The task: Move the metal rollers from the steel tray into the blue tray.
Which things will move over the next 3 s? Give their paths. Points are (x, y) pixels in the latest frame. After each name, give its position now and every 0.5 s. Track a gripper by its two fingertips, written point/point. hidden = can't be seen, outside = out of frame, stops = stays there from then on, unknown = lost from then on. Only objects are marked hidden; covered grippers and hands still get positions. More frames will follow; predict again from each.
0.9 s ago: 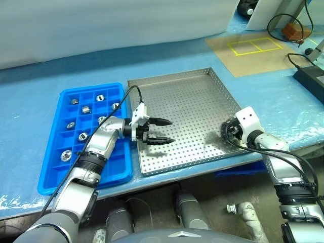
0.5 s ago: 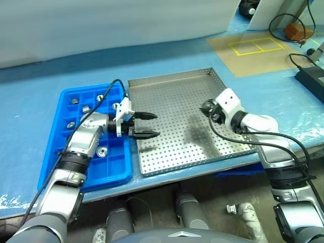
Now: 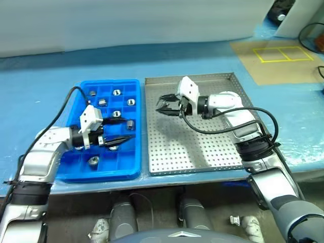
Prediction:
metal roller: (162, 105) (145, 133) (141, 150) (141, 157) (136, 158) (131, 160) (128, 162)
left gripper: (128, 119)/(134, 136) (106, 140)/(115, 160) (105, 143)/(115, 162) (112, 135)/(120, 154) (140, 115)/(146, 131) (153, 102)/(160, 117) (153, 104)/(159, 118)
right gripper: (159, 98)/(156, 110) (138, 127)/(141, 140) (134, 145)/(139, 157) (135, 135)/(140, 154) (173, 109)/(167, 127) (199, 101)/(186, 115) (204, 100)/(189, 112)

